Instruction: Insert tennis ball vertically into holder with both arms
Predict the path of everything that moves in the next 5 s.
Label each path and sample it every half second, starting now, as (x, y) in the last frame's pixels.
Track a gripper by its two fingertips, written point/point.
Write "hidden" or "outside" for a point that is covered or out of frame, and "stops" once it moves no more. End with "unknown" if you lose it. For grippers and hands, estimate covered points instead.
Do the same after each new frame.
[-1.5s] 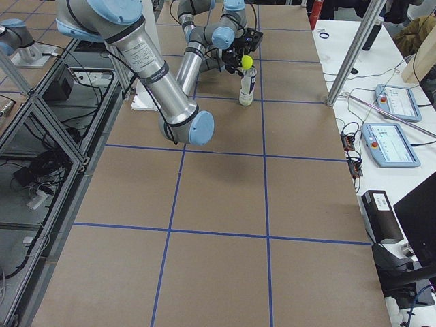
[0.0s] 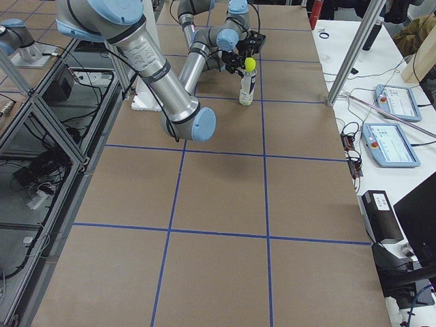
yellow tennis ball: (249, 64) (248, 73) (248, 81) (247, 90) (247, 90) (247, 90) hidden hidden hidden (247, 90) (247, 90)
robot's left gripper: (252, 70)/(242, 76) (252, 70)/(242, 76) (252, 70)/(241, 76) (251, 66)/(239, 72) (249, 51)/(238, 57) (262, 38)/(254, 46) (273, 34)/(269, 43) (280, 34)/(278, 44) (280, 31)/(278, 40) (271, 21)/(271, 27) (266, 4)/(269, 8)
robot's right gripper: (249, 60)/(243, 69) (250, 58)/(242, 70) (250, 56)/(242, 69) (253, 58)/(245, 71) (258, 70)/(251, 83) (264, 90)/(260, 104) (268, 102)/(265, 115) (270, 112)/(268, 125) (271, 127)/(271, 142) (269, 151)/(269, 169) (261, 177)/(261, 197)

